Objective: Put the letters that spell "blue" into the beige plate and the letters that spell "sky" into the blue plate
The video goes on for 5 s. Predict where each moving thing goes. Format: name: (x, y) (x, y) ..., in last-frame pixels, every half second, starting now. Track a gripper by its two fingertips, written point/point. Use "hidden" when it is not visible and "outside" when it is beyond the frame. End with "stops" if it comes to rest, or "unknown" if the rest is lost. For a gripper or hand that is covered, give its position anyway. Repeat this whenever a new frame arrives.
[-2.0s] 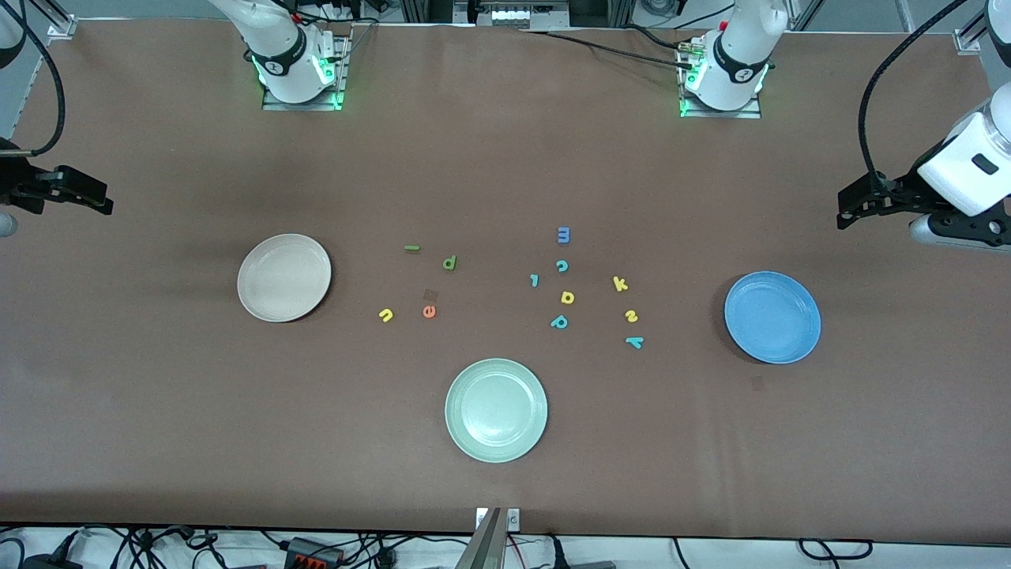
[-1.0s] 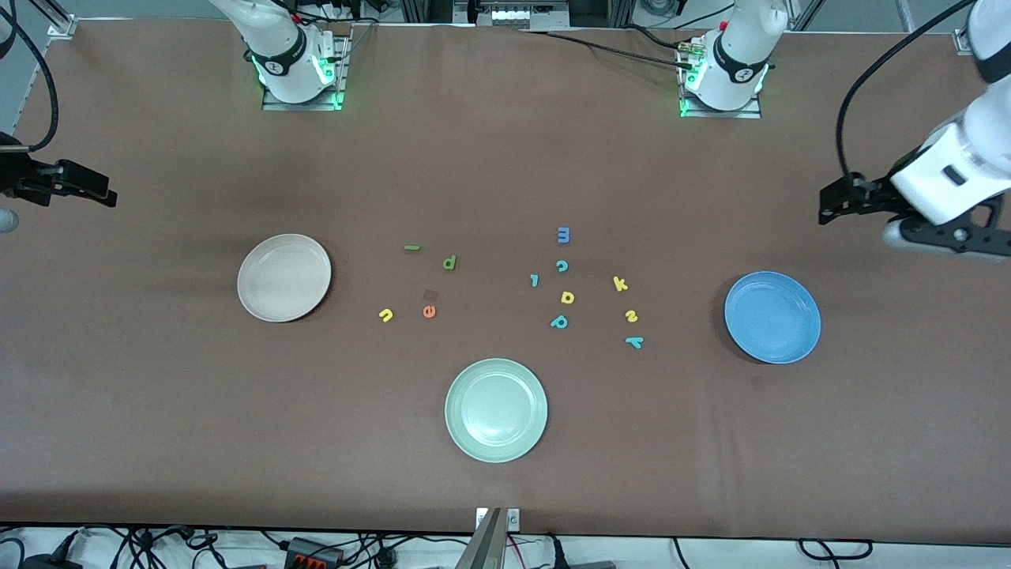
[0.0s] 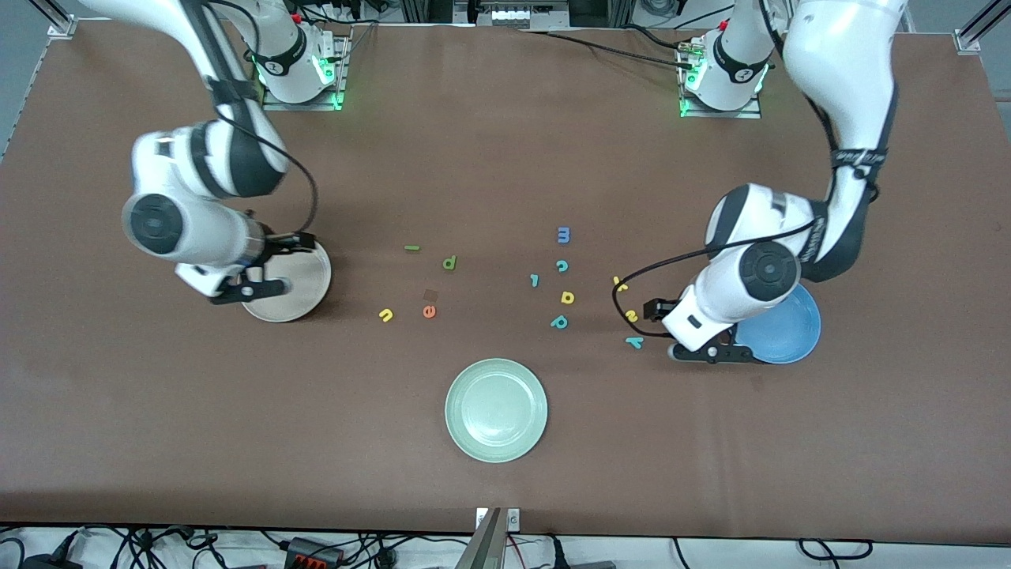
yellow letter s: (632, 316) hidden hidden hidden hidden hidden hidden (757, 310) stops
robot's left gripper: (655, 316)/(700, 318) (618, 319)/(657, 318) (623, 319)/(641, 319) (637, 320)/(647, 320) (740, 315)/(751, 315) (750, 307)/(769, 308) (697, 310)/(740, 319) (620, 313)/(660, 328) (619, 330)/(656, 347) (622, 337)/(646, 348) (631, 344)/(647, 351)
robot's right gripper: (264, 256)/(308, 249) (334, 278)/(375, 273) (357, 298)/(397, 291) (370, 309)/(406, 298) (380, 316)/(406, 305) (380, 317)/(405, 306) (392, 315)/(396, 313) (388, 318)/(393, 316) (377, 325)/(405, 313) (383, 325)/(416, 319) (383, 321)/(414, 321)

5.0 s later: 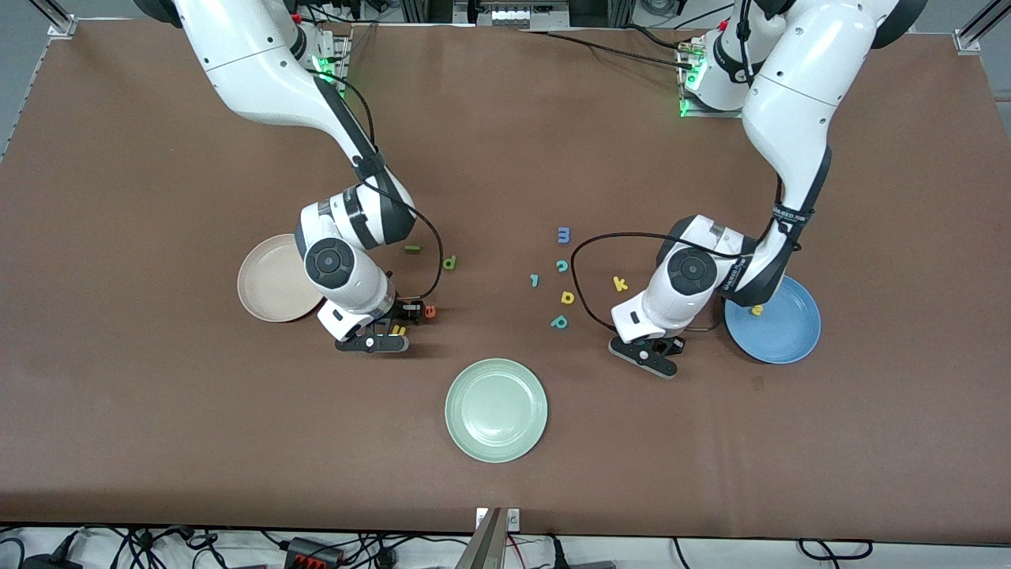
yellow letter u: (398, 329) (398, 331) (398, 332) (397, 333) (393, 331) hidden hidden hidden (284, 273) stops
robot's left gripper: (631, 343)/(646, 350) (692, 337)/(710, 343) (757, 307)/(775, 311) (762, 300)/(790, 306) (738, 298)/(782, 307) (665, 283)/(709, 285) (598, 275)/(637, 271) (607, 284)/(634, 282) (615, 286)/(625, 285) (690, 300)/(701, 299) (753, 303)/(765, 302)
robot's right gripper: (383, 321)/(414, 321) (383, 321)/(409, 322) (383, 325)/(406, 326) (387, 330)/(408, 330) (392, 330)/(403, 331) (343, 307)/(354, 308) (300, 269)/(312, 270) (269, 271)/(291, 272) (311, 270)/(348, 251) (377, 266)/(400, 233) (406, 259)/(415, 233)

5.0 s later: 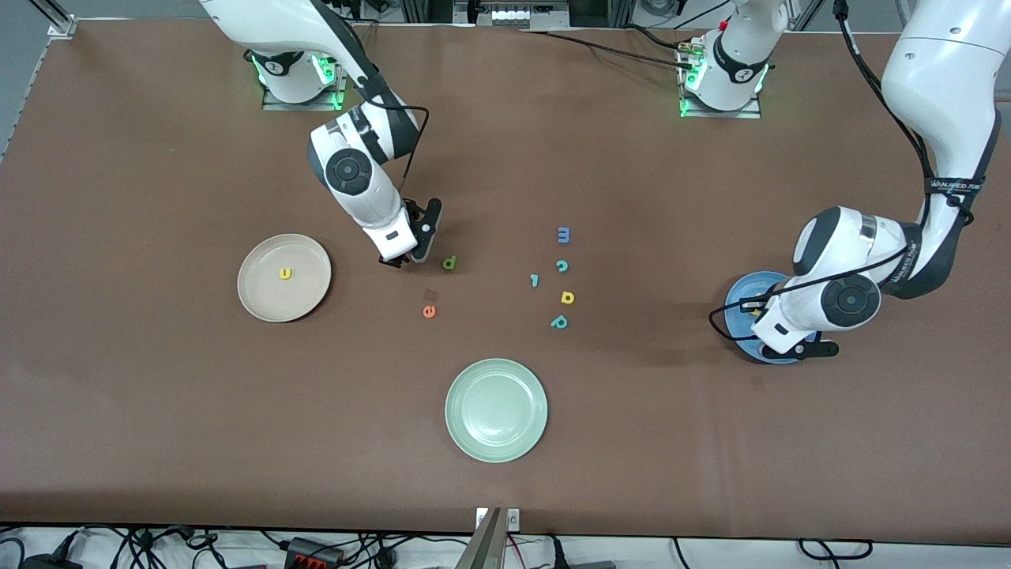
robot's left gripper: (755, 303)/(766, 302) (757, 313)/(797, 316) (773, 290)/(829, 297) (815, 232)/(873, 239) (830, 170)/(896, 178) (823, 189)/(887, 196) stops
robot's right gripper: (405, 261)/(414, 235) (407, 263)/(413, 242) (412, 254)/(413, 251) (378, 270)/(380, 267) (282, 267)/(285, 265) (289, 268)/(295, 263) (321, 276)/(356, 256) (396, 260)/(436, 254) (437, 255)/(474, 262) (437, 261)/(463, 267) (441, 262)/(460, 266)

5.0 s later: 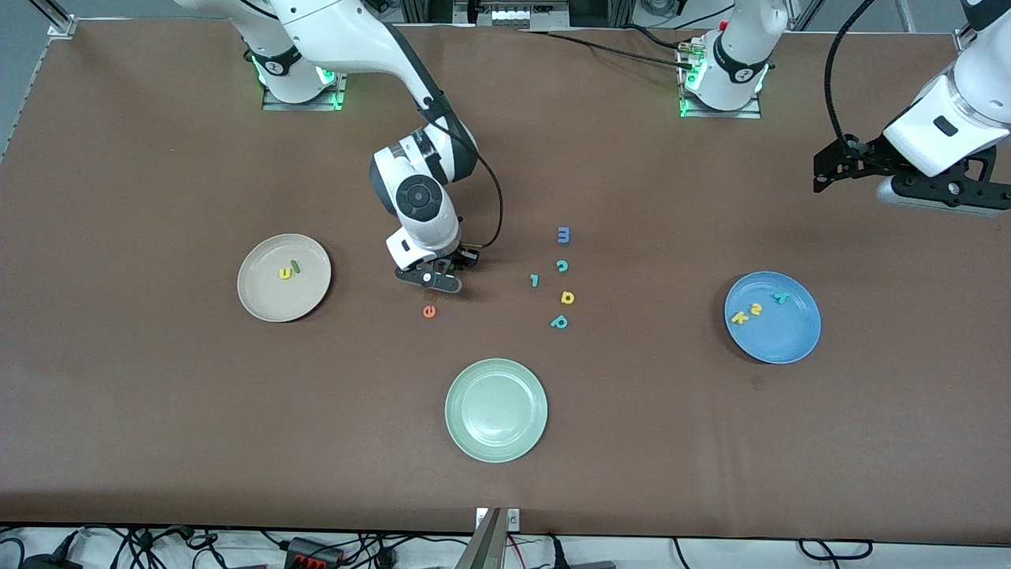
green letter b: (449, 262) (449, 262) hidden hidden hidden hidden hidden (308, 264) stops
robot's right gripper: (441, 262)/(460, 266) (445, 263)/(456, 266) (423, 273)/(434, 276) (317, 275)/(329, 278) (296, 262)/(308, 264) (302, 275)/(339, 282) (373, 299)/(415, 305) (402, 309)/(442, 311) (419, 312)/(443, 313) (424, 314)/(438, 314) (421, 312)/(433, 313)

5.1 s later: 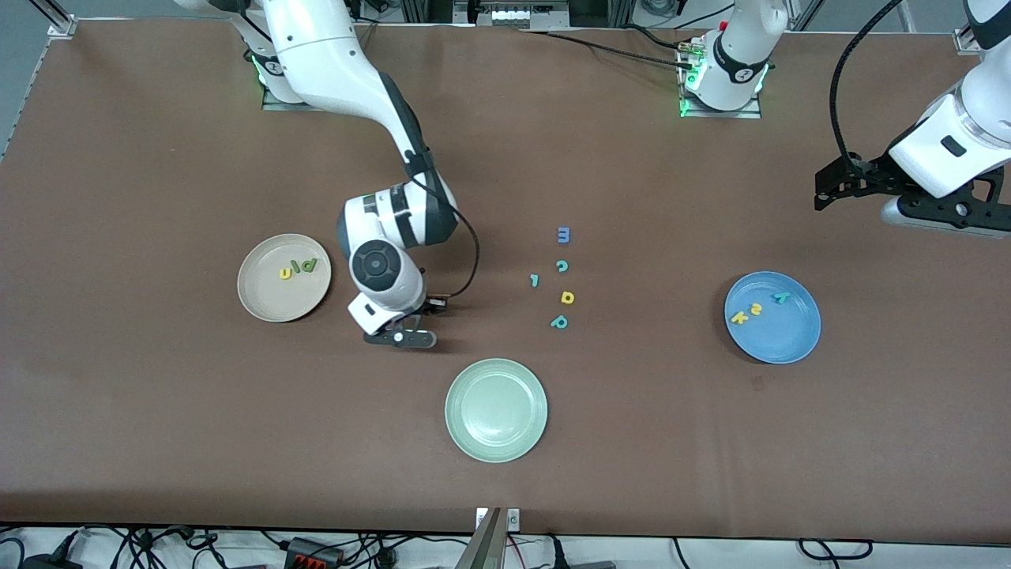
robot's right gripper: (411, 310)/(423, 311) (306, 290)/(319, 290) (267, 267)/(279, 267) (250, 276)/(266, 275) (240, 273)/(282, 276) (210, 279)/(257, 282) (200, 278)/(253, 282) (87, 255)/(144, 262) (41, 243)/(102, 248) (50, 228)/(111, 232) (60, 196)/(120, 200)

